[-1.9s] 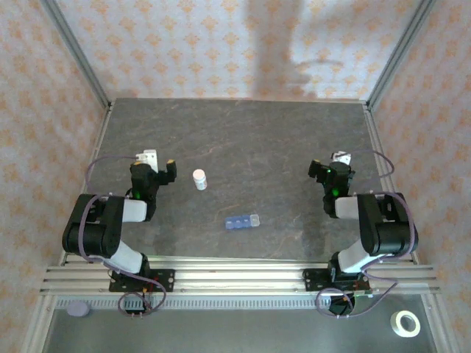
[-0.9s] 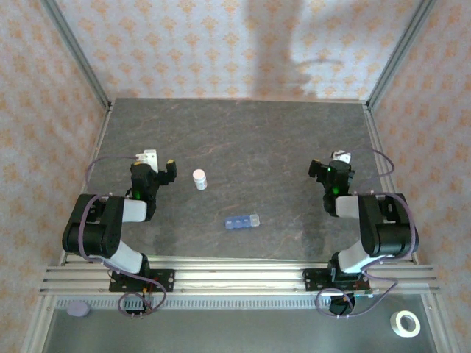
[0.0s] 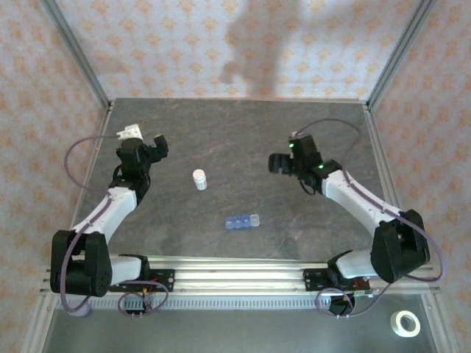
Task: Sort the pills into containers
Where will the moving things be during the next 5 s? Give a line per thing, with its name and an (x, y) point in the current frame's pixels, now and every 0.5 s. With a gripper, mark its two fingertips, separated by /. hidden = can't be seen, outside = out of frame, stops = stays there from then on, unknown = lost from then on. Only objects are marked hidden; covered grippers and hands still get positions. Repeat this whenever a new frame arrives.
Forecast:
blue pill organizer: (242, 221) (242, 221) (242, 221) (244, 216) (247, 211) (249, 205) (249, 205) (249, 205) (249, 203) (251, 182) (251, 162)
robot's left gripper: (131, 145)/(157, 138) (134, 153)/(160, 144) (133, 150)/(159, 141) (133, 150)/(159, 141) (134, 150)/(159, 141) (135, 150)/(160, 141) (138, 149)/(162, 138) (144, 145)/(168, 134) (147, 145)/(171, 134) (159, 136)/(180, 124) (224, 141)/(242, 132)
robot's right gripper: (275, 161)/(301, 162) (243, 217)/(264, 202) (237, 229)/(255, 210) (238, 235)/(254, 215) (240, 221)/(258, 202) (240, 202)/(261, 187) (244, 205)/(267, 197) (247, 211)/(264, 204) (248, 213)/(261, 208) (253, 200)/(261, 197) (247, 168)/(255, 166)

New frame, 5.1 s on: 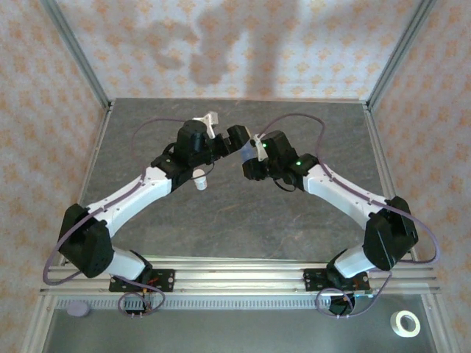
robot's left gripper: (230, 143)/(248, 133) (234, 146)/(249, 133) (237, 146)/(251, 133) (239, 146)/(253, 133) (241, 144)/(255, 131) (243, 136)/(255, 122) (234, 138)/(249, 125) (236, 145)/(251, 132) (239, 145)/(253, 131) (240, 143)/(254, 128) (249, 139)/(261, 124)

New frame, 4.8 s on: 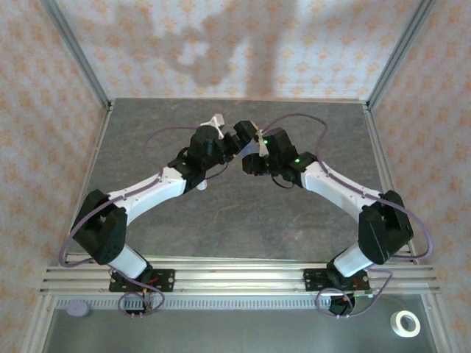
blue pill organizer: (250, 155) (249, 155) (252, 173) (247, 178) (246, 179) (250, 176) stops
robot's left gripper: (242, 142)/(255, 127) (237, 136)/(250, 121) (194, 133)/(209, 116) (194, 135)/(210, 120) (195, 136)/(211, 120) (196, 131)/(214, 118) (196, 131)/(221, 127) (206, 139)/(232, 144) (214, 136)/(239, 142) (214, 140)/(238, 148) (217, 155)/(238, 166)
robot's right gripper: (244, 164)/(252, 164) (244, 166)/(252, 165) (249, 181)/(257, 179) (242, 188)/(252, 184) (242, 193)/(262, 185) (262, 181)/(282, 177) (264, 166)/(287, 166) (259, 169)/(280, 170) (258, 169)/(279, 171) stops

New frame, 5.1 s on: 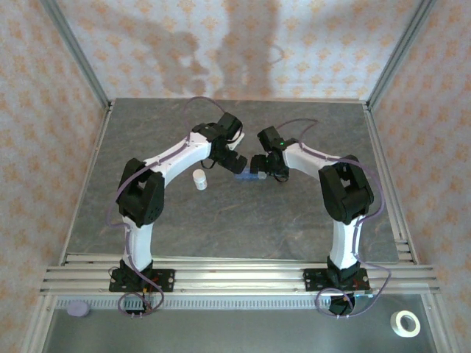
robot's left gripper: (216, 155)/(238, 167) (218, 159)/(238, 172) (218, 162)/(238, 175) (219, 165)/(238, 179) (220, 156)/(240, 169) (219, 151)/(240, 162) (219, 148)/(240, 159) (211, 132)/(235, 135) (202, 132)/(226, 133) (197, 136)/(222, 136) (189, 141)/(214, 139)
robot's right gripper: (256, 171)/(277, 173) (256, 171)/(277, 173) (256, 171)/(276, 173) (256, 171)/(276, 174) (256, 171)/(276, 173) (255, 171)/(276, 173) (255, 171)/(276, 174) (255, 164)/(276, 166) (256, 162)/(278, 164) (258, 167)/(282, 169) (259, 166)/(284, 168)

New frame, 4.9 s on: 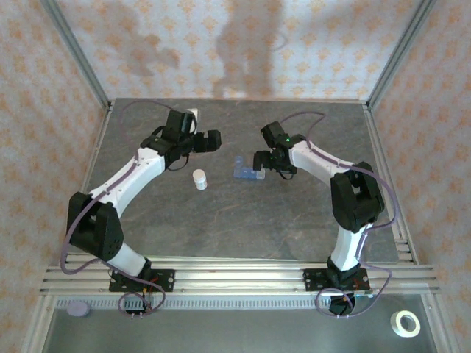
white pill bottle: (199, 179) (199, 179) (199, 179) (199, 179) (201, 179) (205, 177) (236, 145) (248, 133) (244, 135) (238, 138) (232, 140)
robot's left gripper: (191, 140)/(216, 138) (168, 145)/(191, 136) (144, 158)/(160, 141) (146, 157)/(161, 139) (147, 156)/(161, 139) (150, 155)/(165, 138) (179, 143)/(199, 133) (200, 138)/(221, 143) (217, 144)/(235, 158) (221, 143)/(233, 153) (221, 143)/(233, 153)
robot's right gripper: (260, 166)/(285, 168) (232, 158)/(255, 157) (198, 171)/(220, 163) (193, 176)/(212, 167) (195, 180)/(211, 173) (199, 178)/(208, 174) (235, 139)/(244, 138) (250, 129)/(258, 130) (239, 132)/(247, 134) (228, 140)/(236, 141) (227, 140)/(235, 142)

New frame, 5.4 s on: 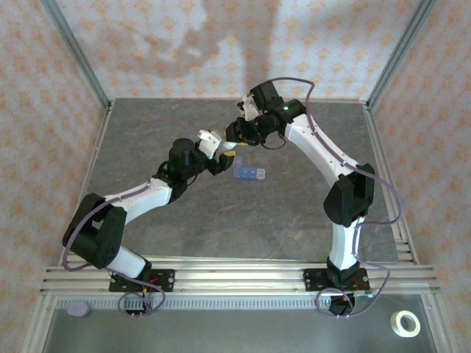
robot's right gripper: (226, 141)/(234, 142) (226, 142)/(234, 144) (226, 144)/(234, 145) (226, 144)/(234, 145) (224, 140)/(237, 143) (243, 123)/(257, 133) (237, 126)/(251, 136) (230, 130)/(241, 137) (231, 134)/(239, 137) (233, 139)/(245, 141) (244, 124)/(257, 134)

